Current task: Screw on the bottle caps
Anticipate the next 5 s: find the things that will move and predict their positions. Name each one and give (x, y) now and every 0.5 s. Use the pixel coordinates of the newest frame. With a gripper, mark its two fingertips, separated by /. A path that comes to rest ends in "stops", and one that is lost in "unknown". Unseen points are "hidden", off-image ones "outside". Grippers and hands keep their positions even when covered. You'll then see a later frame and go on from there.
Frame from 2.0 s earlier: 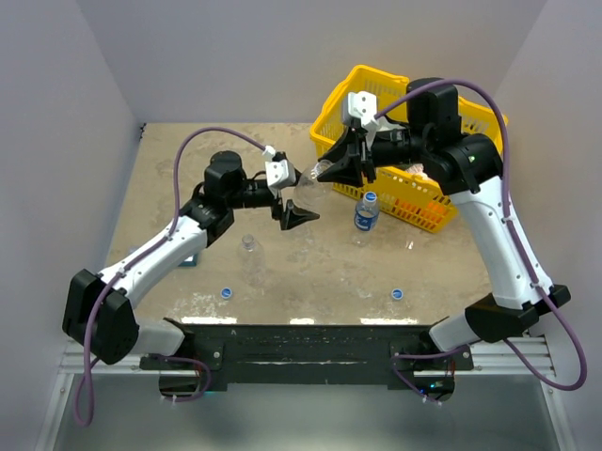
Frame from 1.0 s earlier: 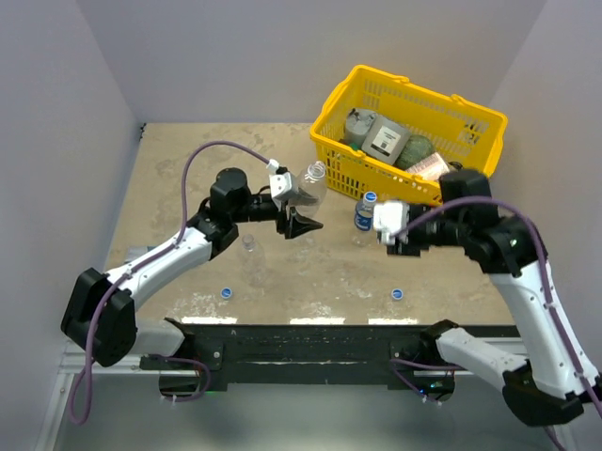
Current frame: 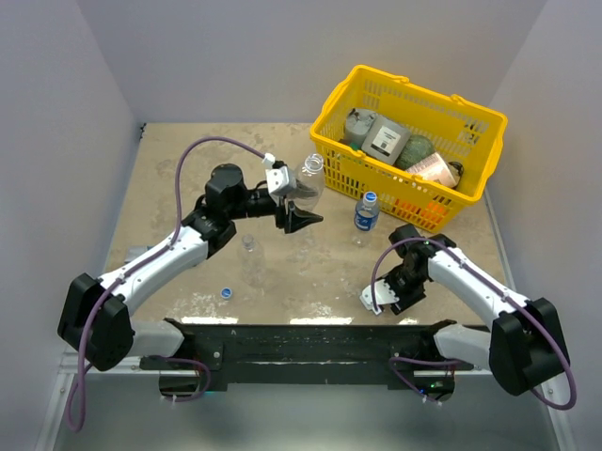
clear plastic bottle: (308, 185) (308, 185) (309, 185) (315, 195) (327, 220) (331, 243) (333, 253) (333, 253) (332, 255) stops
blue and white bottle cap: hidden hidden hidden hidden hidden (380, 253) (373, 248) (366, 247) (362, 249) (358, 249) hidden
robot's left gripper: (318, 195)/(323, 217) (318, 196)/(323, 217) (318, 195)/(323, 216) (319, 196)/(324, 218) (346, 225)/(345, 251) (338, 245)/(339, 268) (336, 244)/(338, 267) (336, 244)/(338, 267) (336, 247)/(337, 269) (332, 246)/(334, 268) (331, 245)/(334, 267)
robot's right gripper: (403, 302)/(393, 289) (402, 304)/(392, 292) (402, 305)/(392, 293) (399, 296)/(393, 287) (386, 236)/(385, 224) (385, 245)/(383, 232) (375, 253)/(371, 241) (372, 253)/(367, 242) (369, 255)/(364, 244) (366, 253)/(360, 242) (365, 254)/(359, 243)

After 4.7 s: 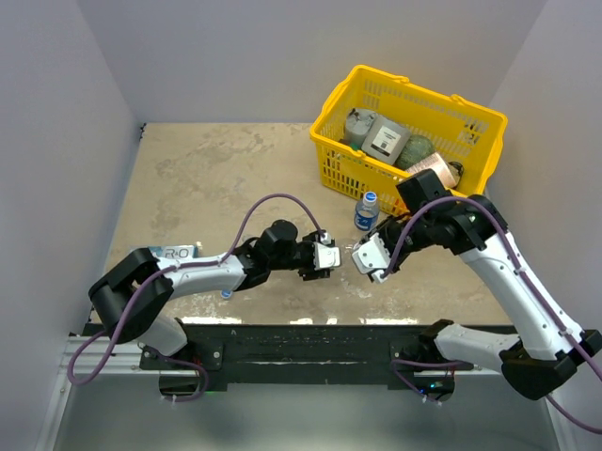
clear plastic bottle: (329, 256) (326, 254) (325, 250) (326, 247) (327, 244) (329, 243) (327, 257) (326, 262) (326, 262) (323, 259) (321, 251)
blue and white bottle cap: (357, 248) hidden (348, 228) hidden hidden (347, 213) (352, 237) (353, 247) (351, 248) hidden (341, 224)
robot's left gripper: (332, 247)/(334, 269) (325, 246)/(330, 267) (329, 248)/(339, 266) (327, 244)/(339, 261) (339, 236)/(351, 252) (341, 244)/(351, 262) (336, 256)/(341, 277) (331, 257)/(336, 278) (330, 256)/(335, 276) (323, 251)/(329, 272) (319, 246)/(330, 263)
robot's right gripper: (366, 255)/(360, 245) (359, 251)/(356, 240) (351, 231)/(356, 222) (344, 220)/(350, 213) (331, 219)/(350, 194) (368, 243)/(374, 200) (369, 246)/(356, 215) (366, 258)/(352, 237) (358, 256)/(348, 244) (352, 253)/(345, 243) (344, 232)/(345, 222)

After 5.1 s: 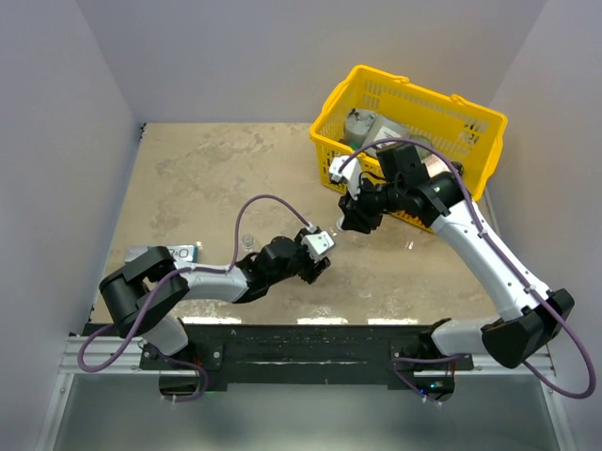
clear plastic bottle: (320, 248) (320, 244) (322, 241) (325, 243) (328, 253) (328, 257) (328, 257) (328, 258) (326, 258) (325, 253) (324, 248)
blue and white bottle cap: (341, 224) hidden hidden (347, 216) (356, 236) (355, 245) (355, 246) (356, 249) hidden (350, 234) (346, 229)
robot's left gripper: (318, 245)/(330, 262) (310, 241)/(323, 257) (316, 231)/(331, 245) (327, 248)/(337, 265) (332, 251)/(338, 271) (331, 252)/(336, 273) (330, 252)/(335, 273) (330, 251)/(334, 272) (327, 250)/(332, 271) (320, 245)/(329, 264) (313, 244)/(324, 261)
robot's right gripper: (342, 228)/(345, 218) (338, 225)/(344, 220) (321, 202)/(340, 186) (368, 244)/(364, 207) (373, 248)/(359, 221) (363, 259)/(350, 243) (361, 253)/(354, 245) (362, 256)/(354, 246) (362, 252)/(355, 242) (352, 240)/(351, 230) (341, 233)/(345, 227)

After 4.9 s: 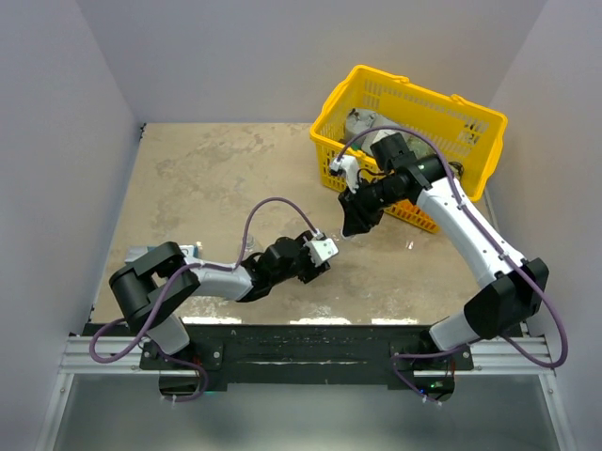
clear plastic bottle: (324, 250) (326, 239) (329, 241) (330, 252) (328, 248) (325, 244) (323, 240) (326, 238) (330, 242) (333, 251) (332, 252)
blue and white bottle cap: (346, 232) (348, 214) (353, 216) (357, 235) (354, 230) (350, 225) (346, 221) (350, 215) (357, 223) (363, 242) (360, 243)
robot's left gripper: (315, 244)/(325, 262) (314, 238)/(326, 254) (334, 238)/(344, 256) (338, 252)/(343, 272) (339, 251)/(343, 272) (334, 247)/(339, 268) (313, 231)/(324, 249) (309, 230)/(321, 247) (332, 240)/(340, 260) (336, 245)/(339, 267) (337, 244)/(340, 265)
robot's right gripper: (343, 234)/(346, 227) (331, 214)/(342, 209) (363, 191)/(369, 164) (380, 243)/(369, 216) (366, 251)/(354, 234) (362, 243)/(355, 233) (347, 227)/(347, 218) (338, 222)/(344, 209) (380, 237)/(375, 209) (375, 247)/(363, 228) (369, 249)/(360, 238)

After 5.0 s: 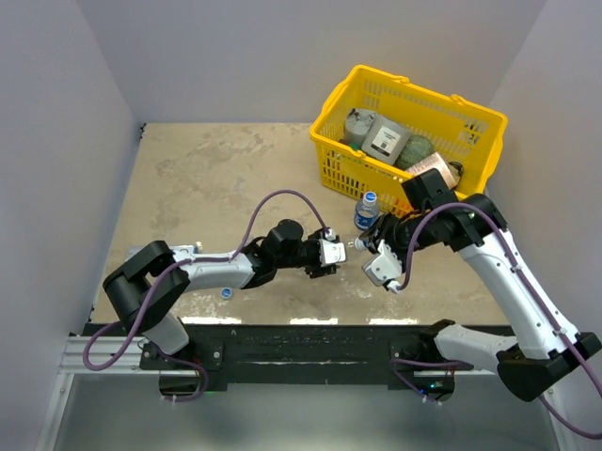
clear plastic bottle: (332, 252) (327, 239) (329, 240) (332, 241) (334, 241) (334, 243) (333, 242) (328, 231) (327, 222) (326, 218) (333, 198)
blue and white bottle cap: (360, 243) (352, 223) (356, 224) (360, 225) (364, 226) (362, 232) (361, 232) (354, 216) (356, 205) (355, 201) (354, 183)
robot's left gripper: (337, 244)/(340, 265) (324, 229)/(334, 248) (308, 213)/(323, 228) (322, 225)/(334, 242) (336, 235)/(343, 255) (338, 235)/(343, 256) (338, 235)/(343, 256) (309, 213)/(321, 230) (306, 205)/(317, 221) (303, 197)/(313, 213) (314, 188)/(333, 215)
robot's right gripper: (368, 249)/(360, 238) (357, 227)/(354, 216) (343, 199)/(348, 194) (370, 188)/(374, 159) (377, 239)/(367, 217) (371, 242)/(361, 226) (368, 239)/(361, 229) (352, 218)/(354, 209) (355, 209)/(360, 207) (354, 205)/(359, 206) (354, 176)/(358, 174)

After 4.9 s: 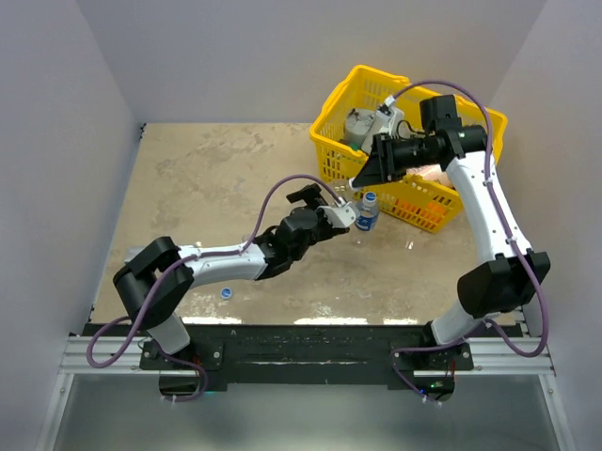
clear plastic bottle: (332, 201) (342, 176) (329, 194) (329, 204) stops
blue and white bottle cap: (354, 183) hidden hidden hidden hidden hidden hidden (335, 178) stops
clear plastic bottle: (252, 260) (252, 260) (252, 260) (252, 260) (252, 260) (252, 260) (252, 260) (252, 260) (252, 262) (258, 219) (254, 193)
robot's left gripper: (310, 186)/(329, 213) (323, 182)/(346, 214) (241, 81)/(284, 109) (240, 89)/(281, 115) (241, 94)/(281, 120) (241, 97)/(281, 122) (224, 98)/(264, 120) (130, 143)/(173, 144) (131, 160)/(172, 157) (185, 176)/(217, 194) (226, 201)/(241, 232)
robot's right gripper: (354, 184)/(358, 183) (355, 151)/(361, 146) (326, 178)/(331, 169) (326, 191)/(331, 183) (327, 191)/(331, 183) (326, 195)/(336, 177) (308, 179)/(324, 150) (256, 244)/(257, 210) (241, 251)/(241, 234) (243, 220)/(244, 212) (256, 164)/(257, 155)

